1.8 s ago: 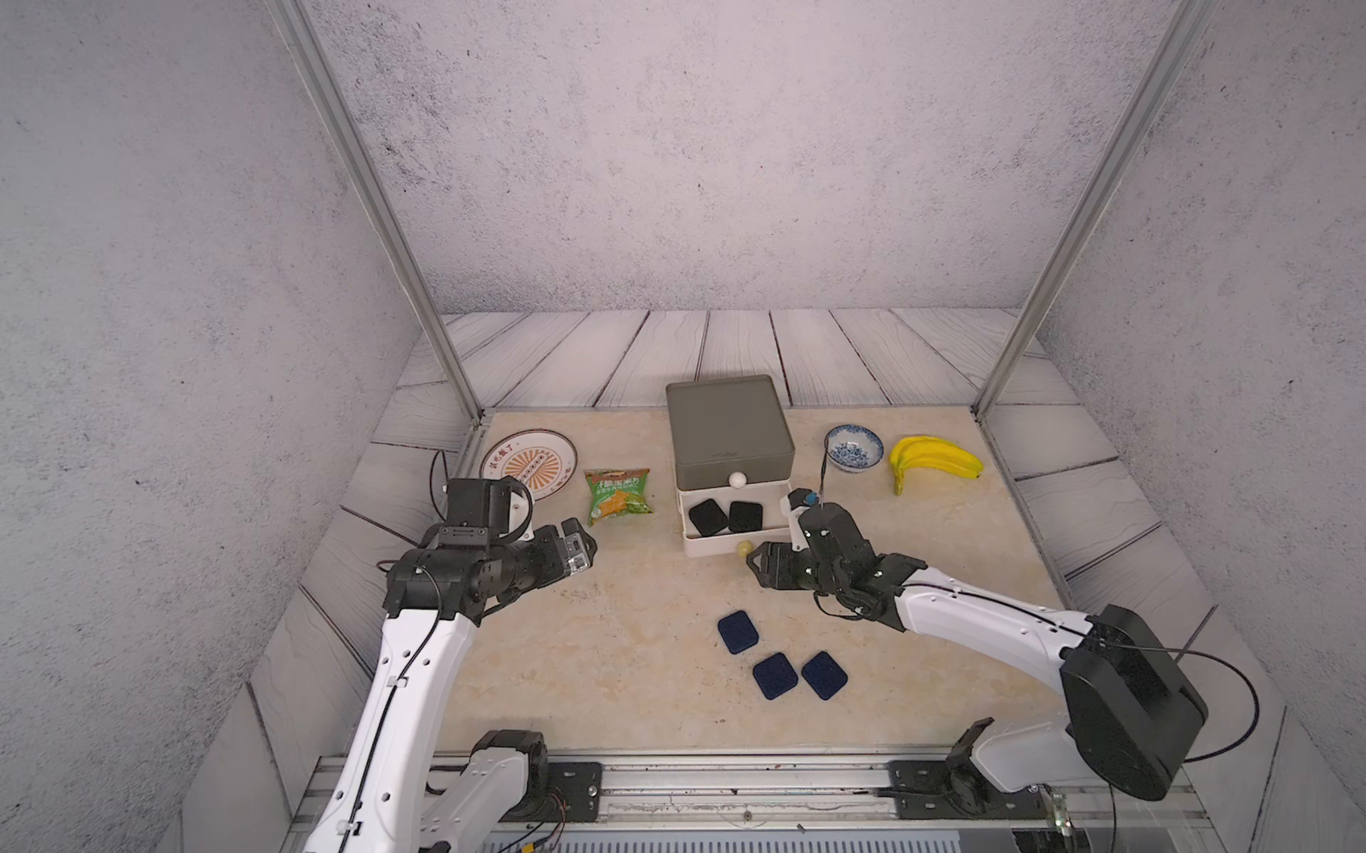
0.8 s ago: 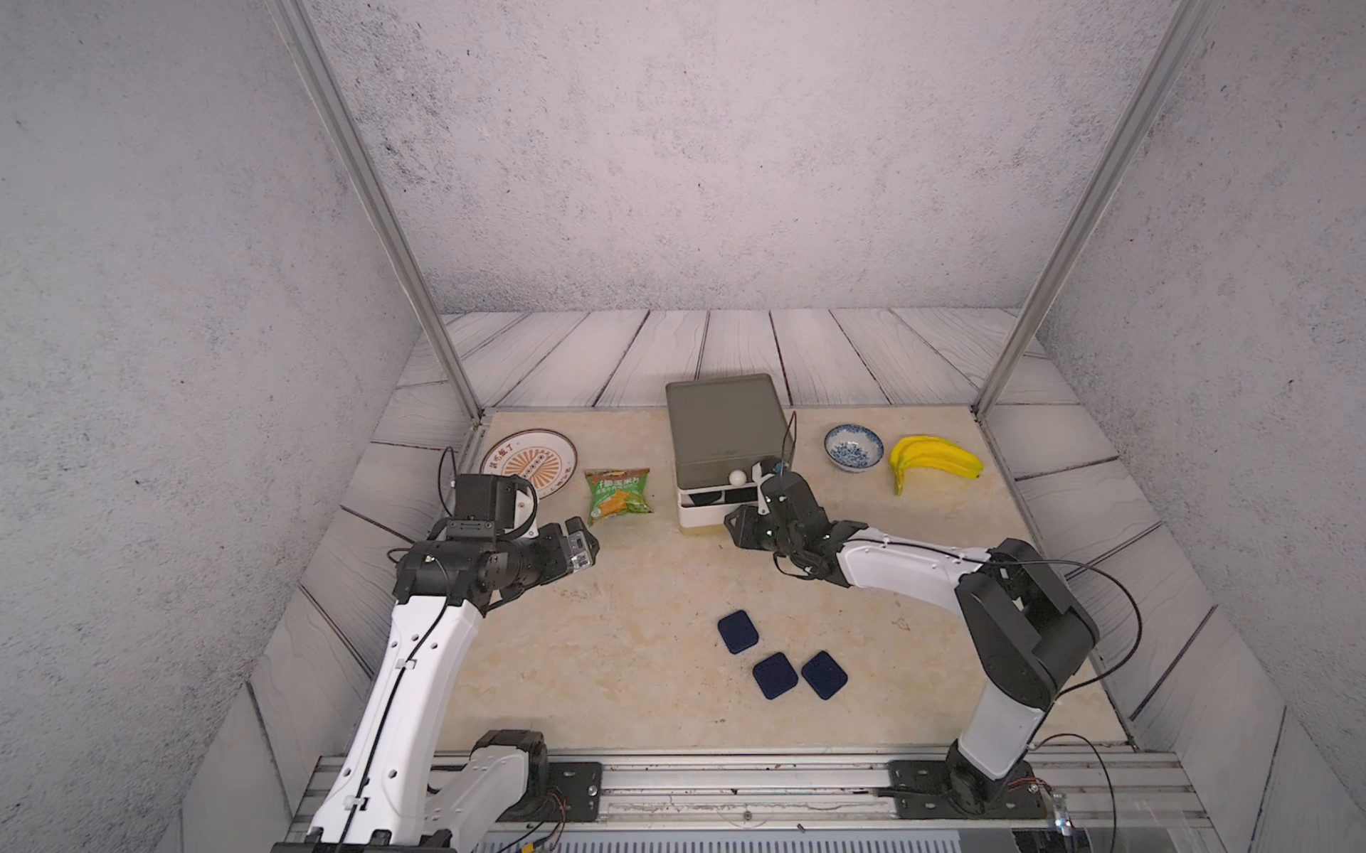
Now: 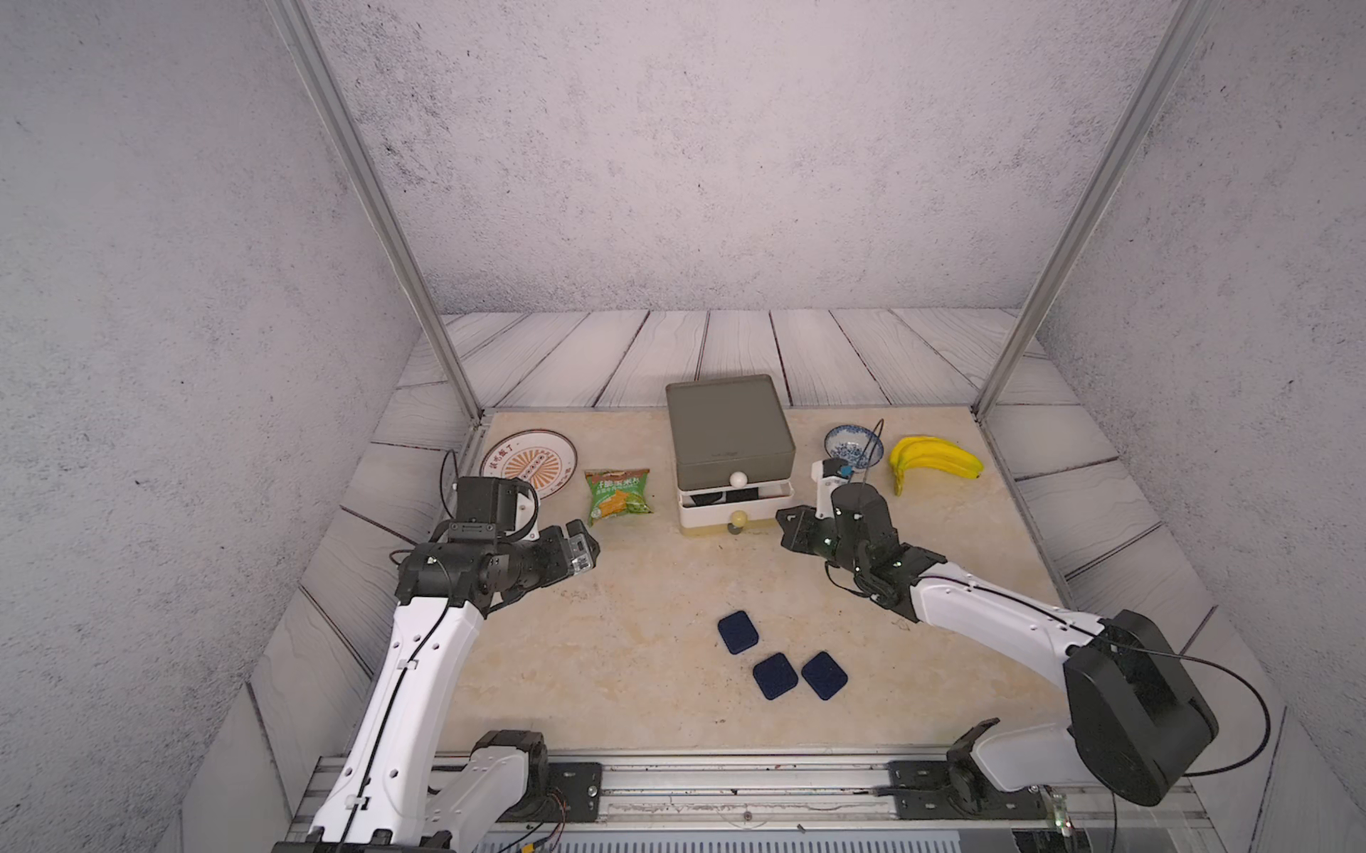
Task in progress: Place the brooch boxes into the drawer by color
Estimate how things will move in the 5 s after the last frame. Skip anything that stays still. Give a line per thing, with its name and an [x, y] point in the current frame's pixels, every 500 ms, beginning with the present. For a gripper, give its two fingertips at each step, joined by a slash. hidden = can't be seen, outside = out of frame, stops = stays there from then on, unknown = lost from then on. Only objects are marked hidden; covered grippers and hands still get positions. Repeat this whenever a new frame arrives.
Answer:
robot's right gripper: [779, 514]/[781, 514] [787, 519]/[788, 519] [774, 501]/[775, 502] [766, 505]/[781, 515] [748, 526]/[759, 538] [737, 520]/[746, 533] [733, 517]/[742, 530] stops

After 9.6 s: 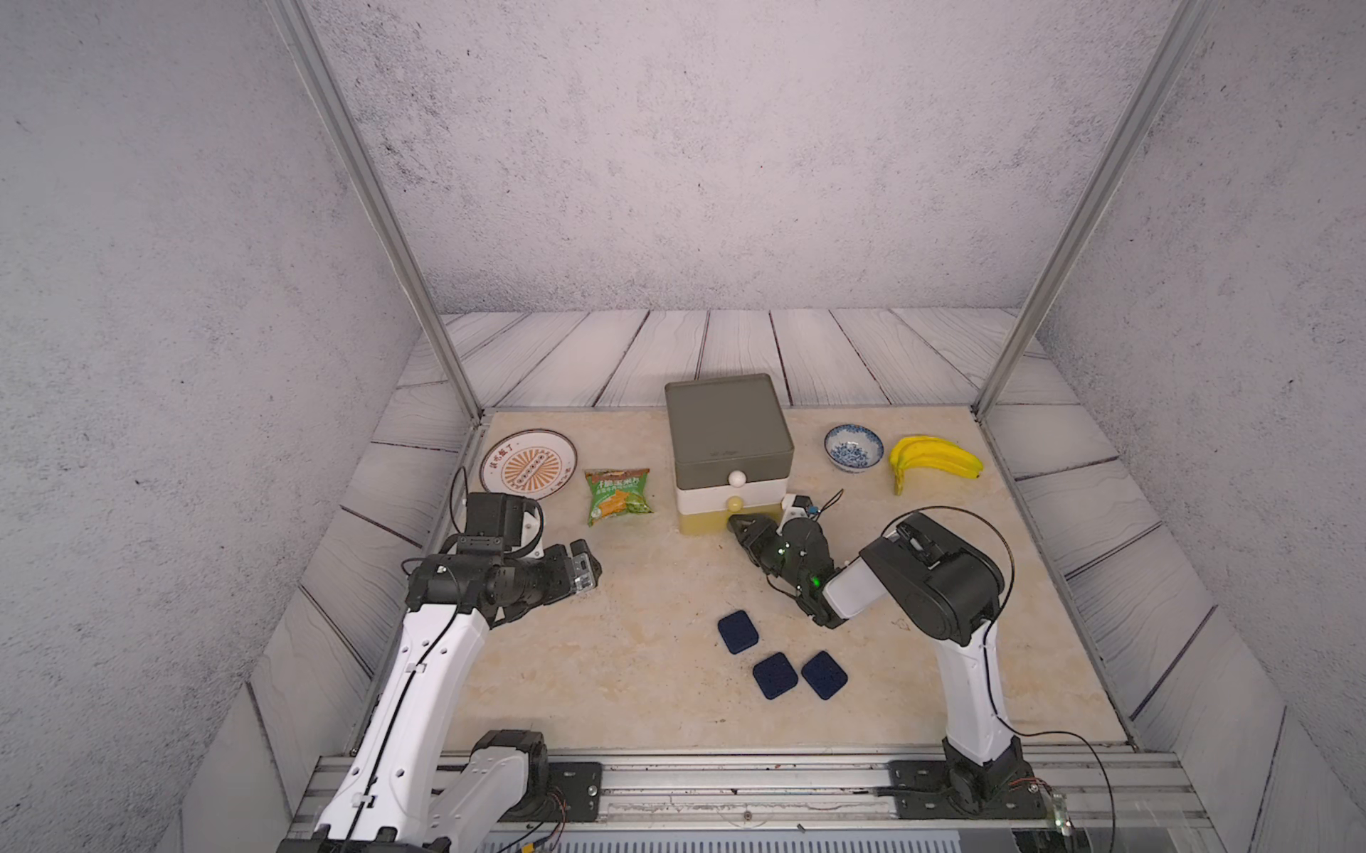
robot's left gripper: [546, 591]/[599, 569] [546, 592]/[599, 569] [544, 594]/[597, 571] [546, 600]/[599, 577] [560, 617]/[613, 595] [627, 635]/[683, 625] [687, 612]/[742, 602] [702, 626]/[756, 617] [713, 628]/[756, 621] stops
robot's right gripper: [730, 519]/[736, 528] [732, 523]/[738, 531] [734, 548]/[740, 556] [739, 568]/[745, 575] [733, 560]/[752, 574] [799, 567]/[831, 575] [851, 610]/[890, 617] [856, 620]/[897, 624] stops

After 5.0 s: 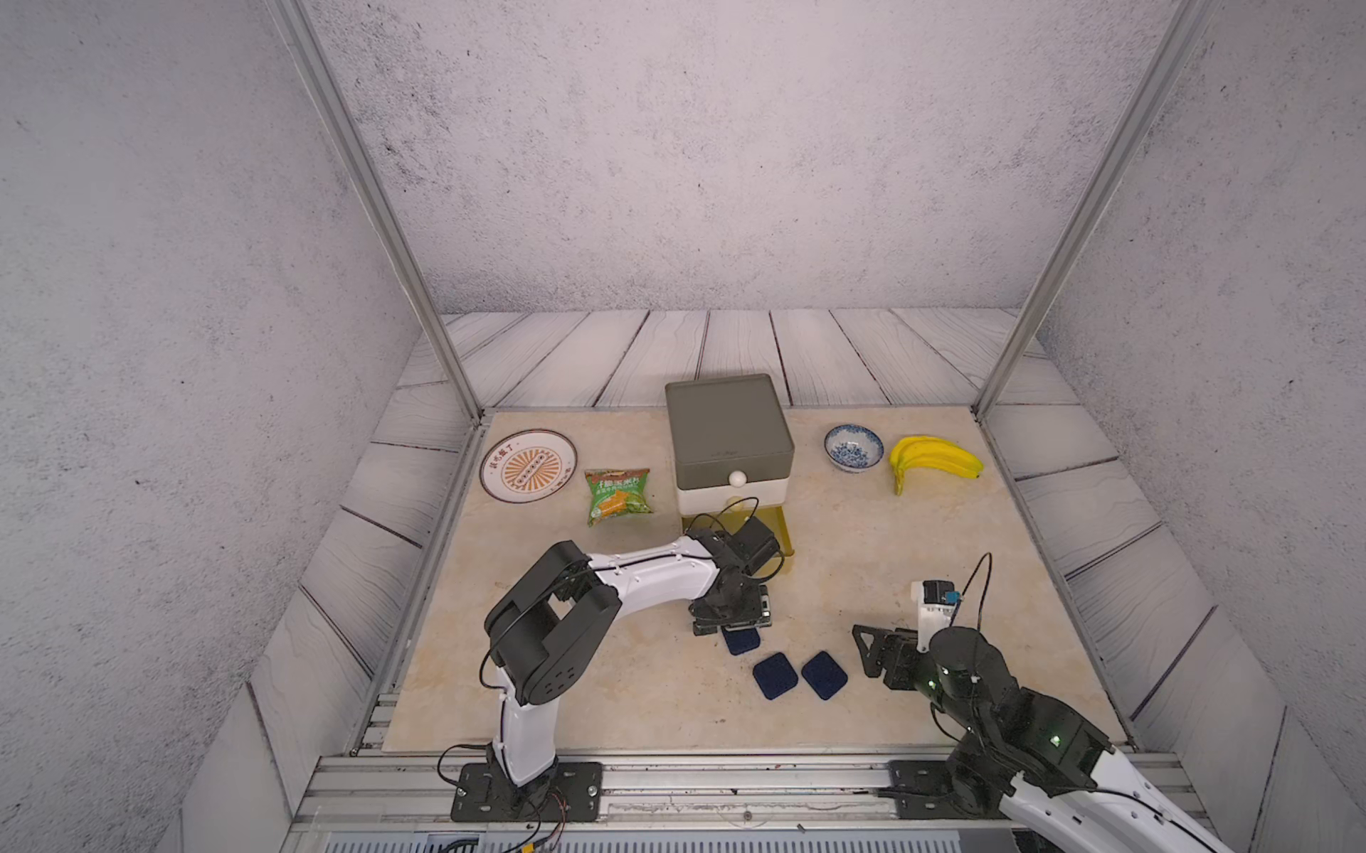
navy brooch box: [741, 635] [739, 642] [730, 649] [731, 612] [714, 561] [700, 548] [696, 546] [708, 544] [756, 535] stops
robot's left gripper: [719, 631]/[762, 625] [724, 630]/[757, 626] [713, 643]/[746, 640] [716, 601]/[749, 598] [693, 552]/[725, 544] [682, 536]/[714, 527] [679, 534]/[710, 525] [663, 534]/[716, 519] [590, 552]/[645, 536] [585, 580]/[641, 564] [588, 589]/[642, 572]
robot's right gripper: [854, 629]/[897, 633] [855, 630]/[897, 634] [852, 633]/[896, 635] [818, 615]/[858, 608] [755, 586]/[781, 579] [712, 548]/[729, 543] [703, 546]/[715, 544] [712, 539]/[720, 538] [769, 529]/[779, 532] [766, 537]/[776, 540] [758, 530]/[783, 536]

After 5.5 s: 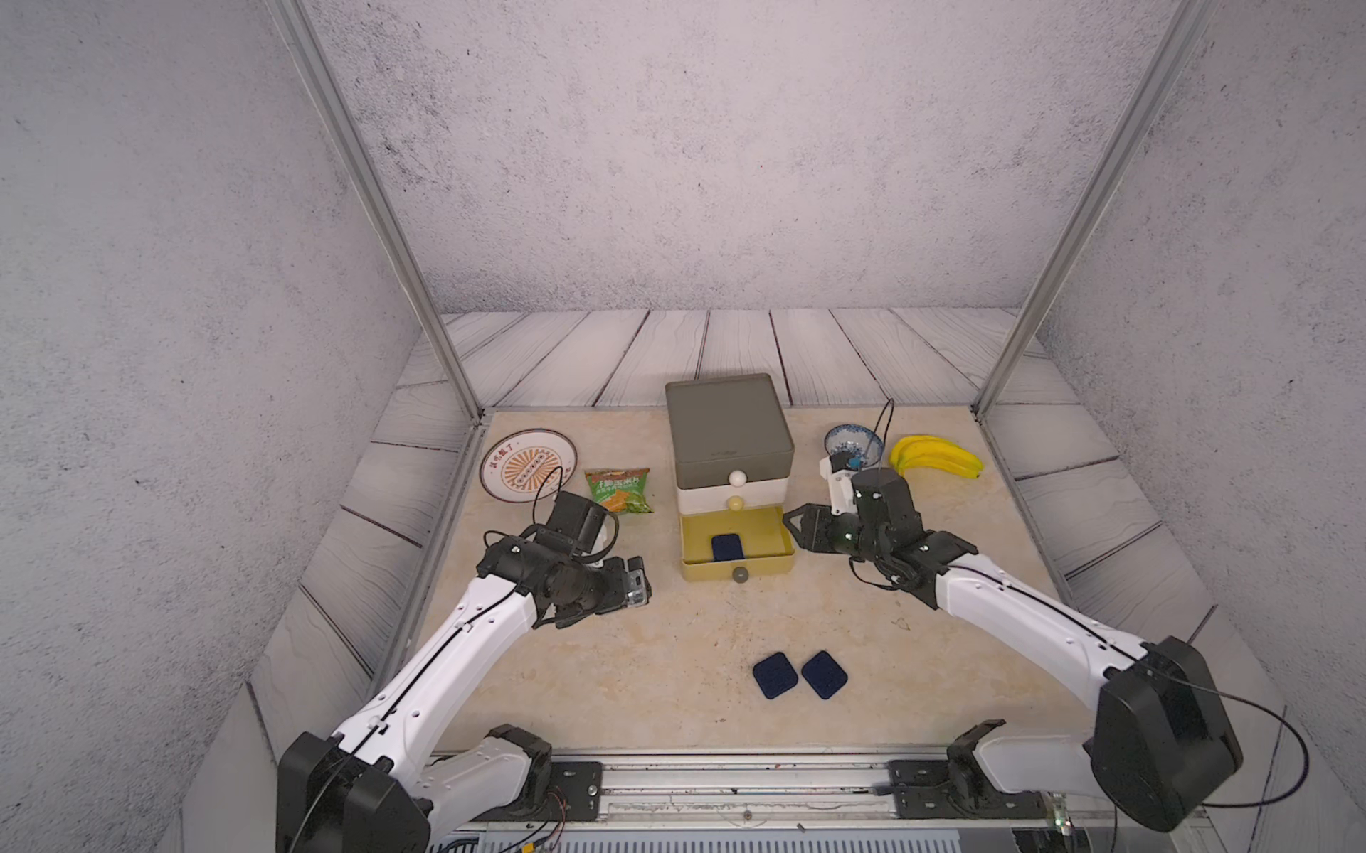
navy brooch box: [775, 676] [775, 676] [775, 676] [775, 676] [775, 676] [773, 676] hidden [747, 597] [744, 597] [743, 596] [758, 571]
robot's left gripper: [596, 609]/[650, 593] [659, 655]/[718, 657] [724, 641]/[779, 658] [747, 659]/[799, 687] [750, 667]/[795, 692] [756, 673]/[788, 691] [744, 619]/[777, 640] [723, 596]/[753, 624] [718, 591]/[746, 621] [713, 589]/[745, 622] [631, 536]/[689, 560]
robot's right gripper: [784, 518]/[804, 520] [824, 576]/[859, 580] [854, 583]/[893, 590] [863, 594]/[904, 602] [862, 595]/[904, 603] [863, 595]/[904, 603] [842, 579]/[879, 586] [790, 550]/[808, 550] [748, 589]/[761, 584] [740, 595]/[747, 592] [767, 550]/[776, 549]

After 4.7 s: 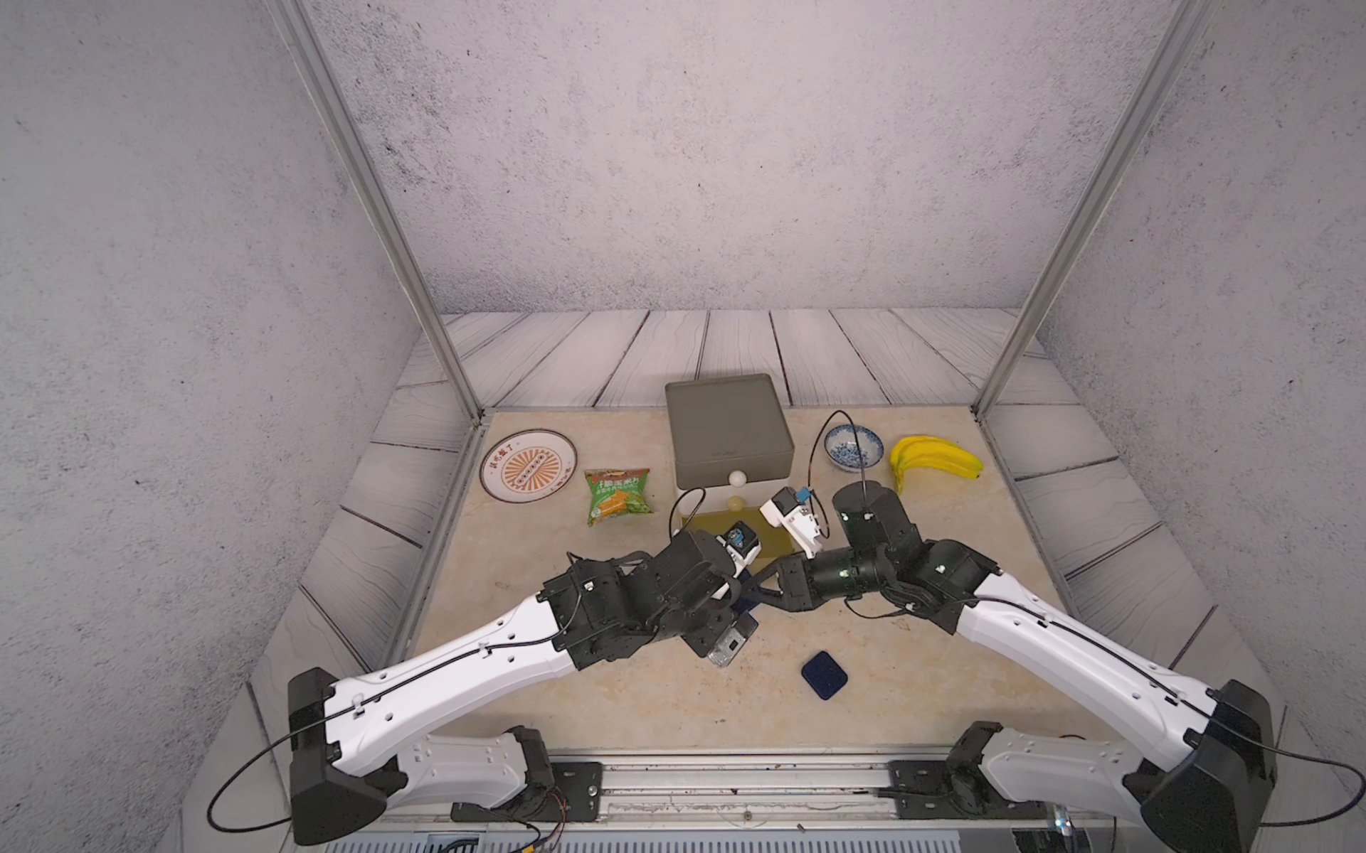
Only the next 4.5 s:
navy brooch box: [743, 595] [768, 555] [773, 537] [764, 540] stops
robot's left gripper: [700, 576]/[749, 623] [604, 537]/[664, 549] [603, 572]/[661, 579] [602, 579]/[660, 585] [601, 579]/[658, 586] [600, 579]/[658, 586] [623, 587]/[679, 601] [746, 627]/[797, 663] [788, 651]/[837, 688] [802, 667]/[846, 701]
robot's right gripper: [742, 590]/[749, 588] [776, 540]/[786, 540] [772, 534]/[783, 535] [760, 535]/[771, 536] [755, 542]/[766, 543] [753, 535]/[774, 537] [792, 499]/[820, 500] [885, 523]/[928, 531] [907, 535]/[954, 547] [912, 534]/[962, 545]

